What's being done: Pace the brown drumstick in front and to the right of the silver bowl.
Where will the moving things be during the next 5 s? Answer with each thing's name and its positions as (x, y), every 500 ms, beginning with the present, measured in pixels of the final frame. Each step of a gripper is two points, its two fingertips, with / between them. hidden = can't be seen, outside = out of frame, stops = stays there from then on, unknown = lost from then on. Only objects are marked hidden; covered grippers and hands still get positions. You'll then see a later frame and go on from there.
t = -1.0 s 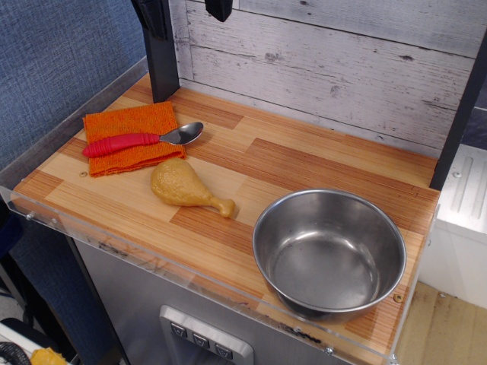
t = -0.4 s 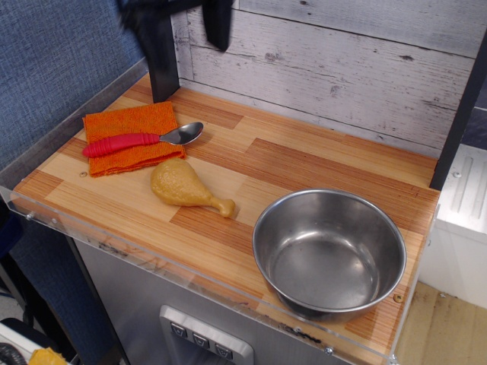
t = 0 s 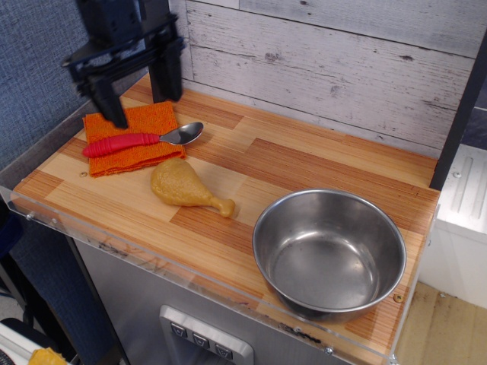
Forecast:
brown toy drumstick: (187, 187) (186, 189) (185, 191) (186, 189) (188, 187) (186, 177) (203, 162) (248, 151) (294, 141) (307, 151) (320, 162)
black robot gripper: (122, 128)/(175, 101) (135, 160)/(185, 134) (148, 192)/(195, 166) (157, 208)/(203, 183) (161, 211)/(207, 187) (157, 199)/(207, 178) (171, 181)/(224, 165) (216, 168)/(270, 155) (261, 155)/(316, 145) (275, 166)/(329, 158) (289, 176)/(342, 171)

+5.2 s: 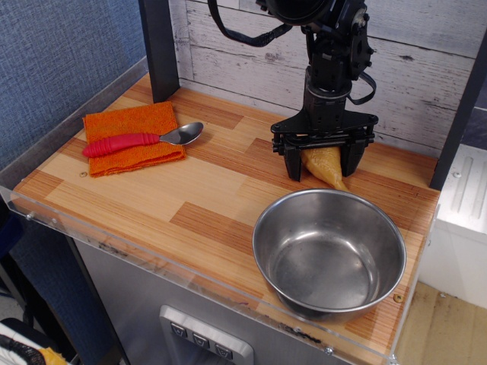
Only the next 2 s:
brown toy drumstick: (326, 166) (318, 170) (305, 170) stops
black robot gripper: (294, 180)/(347, 176) (288, 181)/(340, 176) (273, 157)/(330, 148) (249, 115)/(310, 102) (232, 88)/(295, 71)

